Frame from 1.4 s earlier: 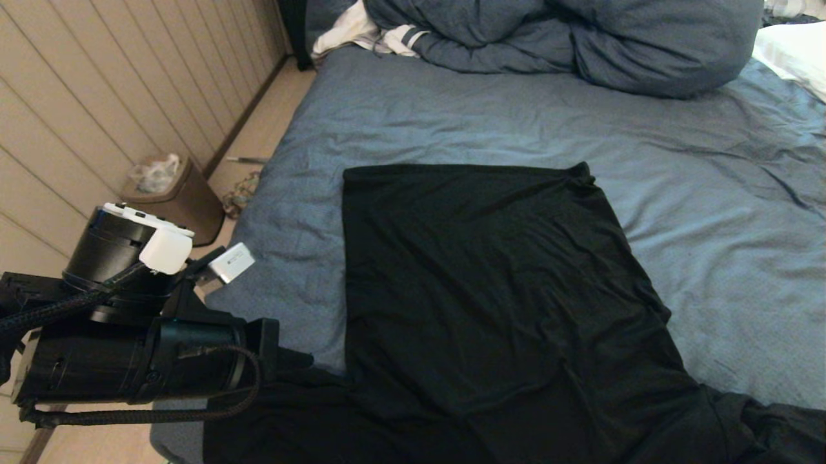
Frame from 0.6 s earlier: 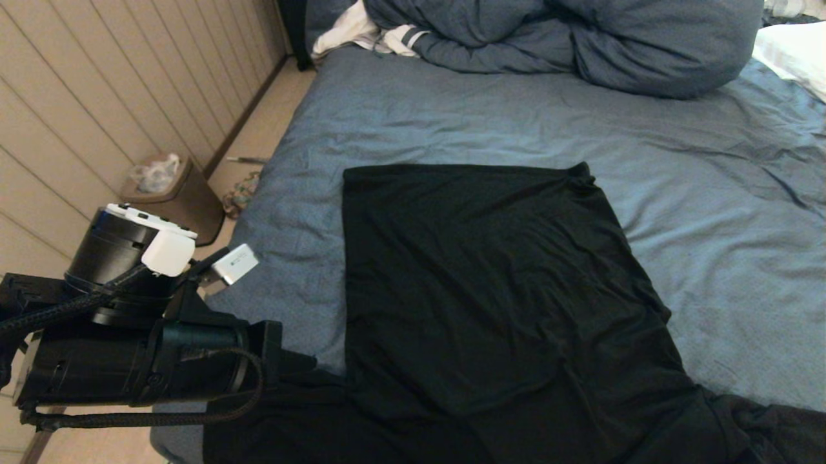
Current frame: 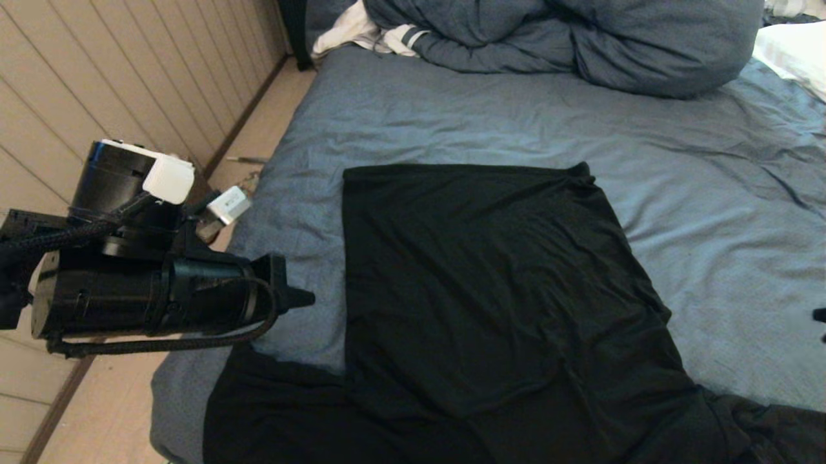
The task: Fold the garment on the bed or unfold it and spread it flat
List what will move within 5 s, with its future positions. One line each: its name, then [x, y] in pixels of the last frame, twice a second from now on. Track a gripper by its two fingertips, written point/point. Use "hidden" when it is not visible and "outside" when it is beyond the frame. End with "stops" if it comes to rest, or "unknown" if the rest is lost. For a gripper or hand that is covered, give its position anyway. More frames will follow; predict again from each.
robot's left gripper: [311, 298]/[312, 298] [328, 274]/[329, 274] [335, 263]/[340, 262] [318, 259]/[353, 253] [323, 266]/[363, 261] [343, 262]/[348, 262] [349, 231]/[350, 230] [335, 203]/[335, 203] [316, 177]/[317, 177] [310, 189]/[322, 185] [288, 197]/[324, 186]
robot's right gripper: [808, 314]/[811, 314] [682, 266]/[684, 266] [626, 251]/[637, 253] [603, 249]/[643, 257] [594, 254]/[632, 261] [609, 255]/[611, 255] [605, 232]/[607, 233] [604, 205]/[605, 205] [592, 182]/[594, 182] [576, 184]/[586, 186] [570, 184]/[606, 190]

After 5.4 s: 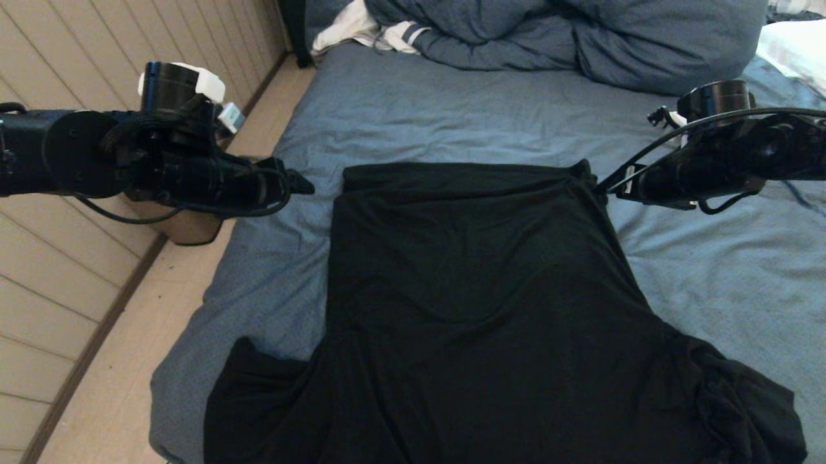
robot's left gripper: [264, 205]/[312, 189] [254, 242]/[283, 235] [245, 290]/[246, 290] [241, 303]/[242, 303] [246, 298]/[247, 298] [251, 297]/[252, 297] [254, 299]/[255, 299] [255, 298]/[256, 298] [256, 299]/[257, 299] [259, 298]/[260, 298] [259, 315]/[260, 315]
robot's right gripper: [593, 191]/[641, 200] [670, 239]/[695, 243] [758, 318]/[761, 318] [792, 402]/outside [751, 403]/[815, 406] [739, 412]/[783, 415] [769, 388]/[771, 389] [824, 349]/outside [823, 336]/outside [799, 341]/outside [722, 436]/[754, 431]

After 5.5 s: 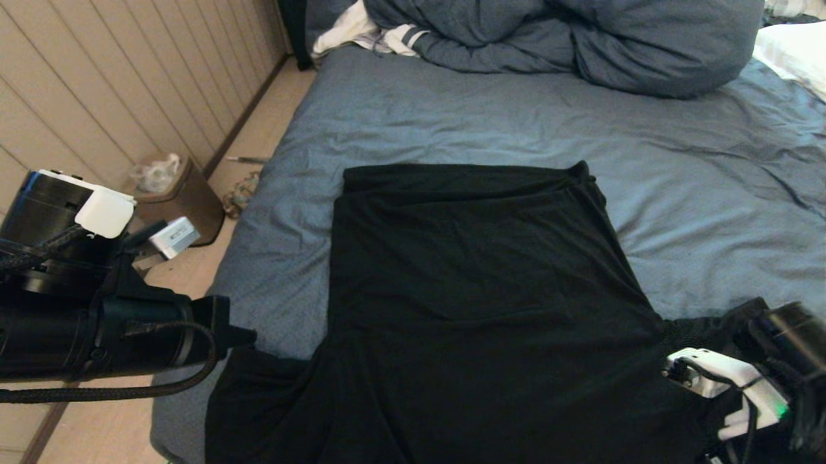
black t-shirt: [501, 338] [501, 338] [501, 338] [503, 339] [506, 340] [509, 341] [513, 343] stops
robot's left gripper: [251, 336]/[252, 335] [247, 340]/[248, 340] [249, 340]/[250, 340] [251, 341]/[252, 341] [252, 342]/[253, 342] [252, 344]/[253, 344] [254, 345]/[255, 345] [264, 335]/[265, 334] [265, 311]/[266, 311] [242, 275]/[243, 275] [107, 282]/[109, 282]
robot's right gripper: outside outside outside/[617, 452] outside/[610, 458] outside outside outside outside outside [712, 352]/[714, 352] [787, 328]/[789, 328]

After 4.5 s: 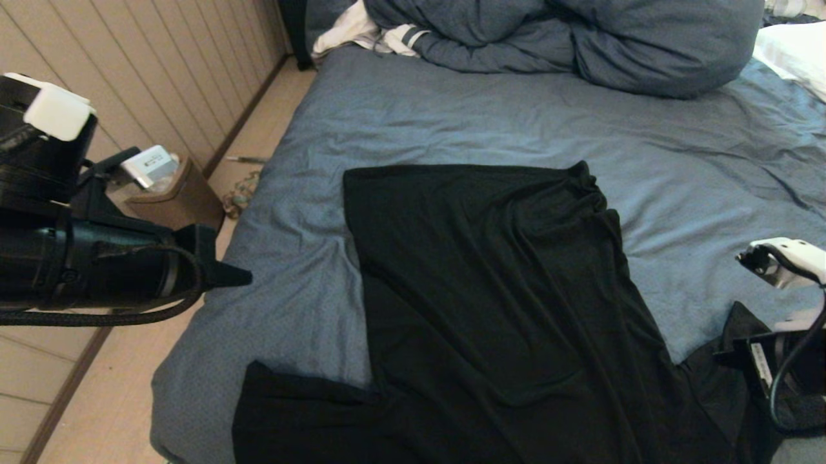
robot's left gripper: [246, 277]/[247, 277] [120, 277]/[121, 276] outside outside outside outside outside outside stops
robot's right gripper: [712, 357]/[714, 357] [778, 324]/[781, 324] outside outside outside stops

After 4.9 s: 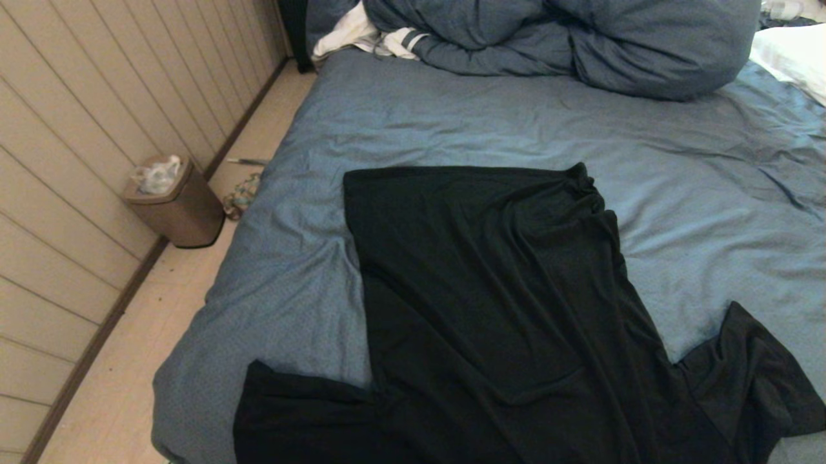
robot's left gripper: outside outside outside outside outside outside outside outside [76, 326]/[77, 326] [113, 342]/[114, 342] [120, 353]/[121, 353]
robot's right gripper: outside outside outside outside outside outside outside outside [790, 306]/[792, 306] [817, 380]/[819, 381] [807, 396]/[809, 396]

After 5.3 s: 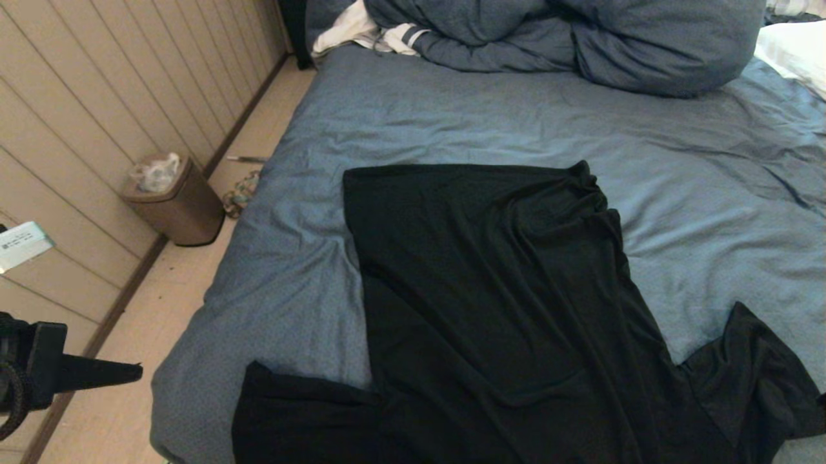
black t-shirt: [519, 345] [519, 345] [519, 345] [519, 345] [521, 345] [521, 347] [521, 347] [515, 345] [508, 344] [501, 343] [499, 343]
robot's left gripper: [134, 368]/[135, 368] [144, 373]/[145, 373] [142, 372]/[143, 371] [142, 372]/[143, 372] [141, 372]/[142, 372] [136, 371]/[137, 370] [136, 374]/[137, 373] [134, 377]/[135, 377] [133, 386]/[134, 386] [134, 401]/[135, 401] [137, 402]/[138, 402]
robot's right gripper: [813, 401]/[815, 402] [821, 383]/[822, 384] [784, 385]/[817, 392] [773, 396]/[802, 404] [810, 386]/[812, 387] outside outside [764, 377]/[765, 377] [717, 417]/[718, 415] [688, 444]/[689, 442] outside/[689, 453]

